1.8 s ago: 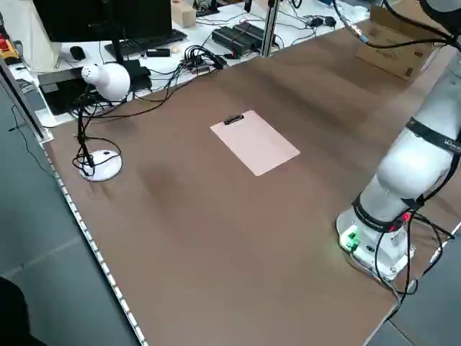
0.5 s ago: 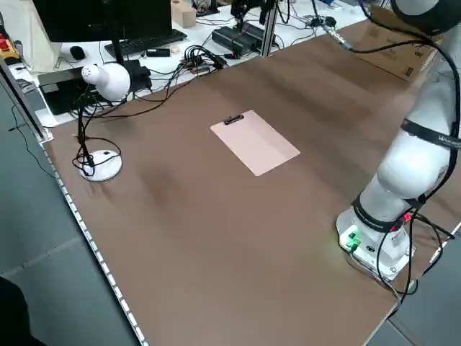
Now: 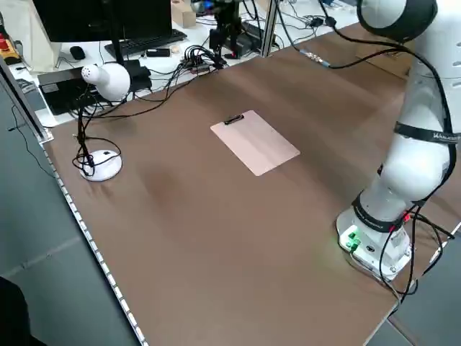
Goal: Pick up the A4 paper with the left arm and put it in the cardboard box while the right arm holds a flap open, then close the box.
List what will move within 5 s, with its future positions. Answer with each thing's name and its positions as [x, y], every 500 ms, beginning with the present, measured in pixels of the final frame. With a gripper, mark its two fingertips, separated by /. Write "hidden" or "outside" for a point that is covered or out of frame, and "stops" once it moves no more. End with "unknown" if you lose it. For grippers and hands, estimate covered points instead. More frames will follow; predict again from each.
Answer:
brown cardboard box: [401, 42] [405, 39] [410, 36] stops
black robot gripper: [216, 55]/[235, 57] [218, 65]/[233, 70] [219, 75]/[232, 83] [224, 87]/[235, 97] [230, 102]/[240, 112] [232, 111]/[242, 121] [231, 118]/[240, 126] [232, 121]/[237, 125] stops

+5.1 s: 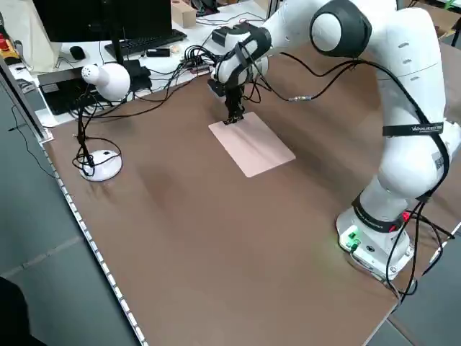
pale pink A4 paper with black clip: [252, 143] [250, 140] [247, 137] [245, 132] [242, 124] [237, 110] [233, 97] [234, 88] [239, 80] [252, 73] [270, 62]
brown cardboard box: [412, 33] [407, 36] [402, 39] [396, 44] [386, 52] [374, 58] [362, 65] [356, 70] [353, 74] stops
black robot gripper: [232, 120]/[236, 123] [231, 115]/[234, 118] [230, 110]/[233, 113] [229, 104]/[232, 107] [227, 95]/[230, 98] [223, 81]/[226, 84] [219, 66]/[223, 69] [219, 58]/[224, 60] [224, 50]/[229, 52] [234, 44]/[239, 45] [250, 35]/[255, 36]

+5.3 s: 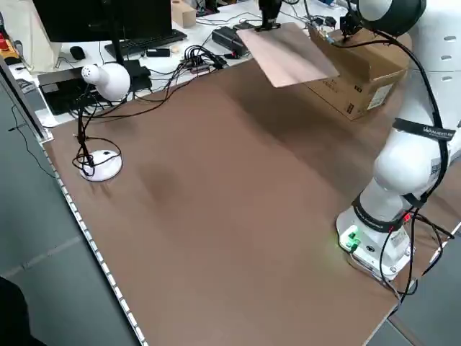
pale pink A4 paper with black clip: [286, 54] [304, 48] [322, 42] [339, 37] [348, 38] [357, 39] [364, 37] [372, 34] [372, 34] [371, 33] [368, 34]
black robot gripper: [266, 27]/[270, 30] [282, 21]/[286, 24] [298, 16]/[303, 18] [313, 11]/[317, 13] [321, 12]/[326, 14] [330, 13]/[334, 15] [336, 13]/[341, 14] [342, 11]/[347, 12] stops

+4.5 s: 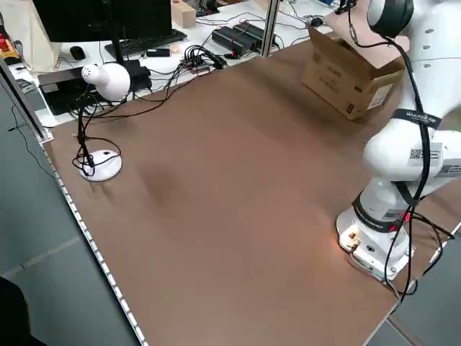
pale pink A4 paper with black clip: [371, 33] [368, 34] [365, 35] [365, 36] [364, 36] [364, 38] [364, 39] [364, 41] [365, 44] [366, 46] [366, 48]
black robot gripper: [341, 9]/[346, 10] [339, 10]/[344, 11] [337, 12]/[341, 12] [336, 12]/[340, 12] [334, 12]/[339, 12] [335, 14]/[339, 14] [335, 16]/[339, 17] [336, 19]/[340, 20] [336, 22]/[340, 23] [336, 25]/[341, 26] [336, 28]/[341, 28]

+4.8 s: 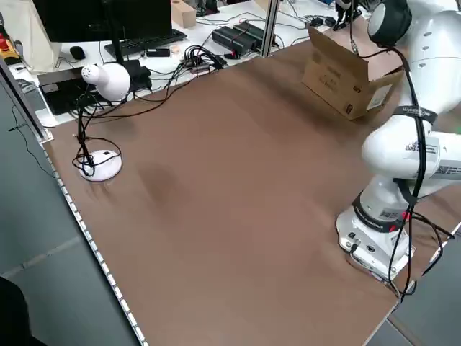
pale pink A4 paper with black clip: [366, 48] [366, 49] [367, 51] [366, 53] [366, 54] [366, 56] [365, 58] [364, 60] [364, 61] hidden hidden
black robot gripper: [336, 27]/[341, 27] [336, 29]/[340, 30] [336, 32]/[340, 33] [336, 35]/[340, 36] [336, 38]/[340, 39] [336, 41]/[341, 42] [335, 42]/[343, 45] [335, 43]/[344, 47] [335, 42]/[346, 48] [337, 32]/[349, 40] [340, 23]/[352, 33]

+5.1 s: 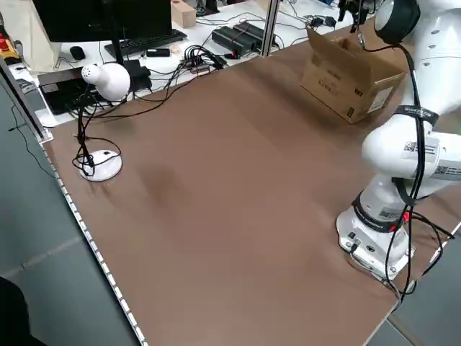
black robot gripper: [340, 21]/[353, 32] [315, 22]/[324, 28] [290, 22]/[295, 25] [280, 36]/[284, 37] [282, 60]/[286, 60] [296, 63]/[299, 64] [312, 62]/[316, 63] [326, 54]/[330, 55] [335, 51]/[339, 52] [338, 53]/[342, 54] [340, 55]/[343, 55]

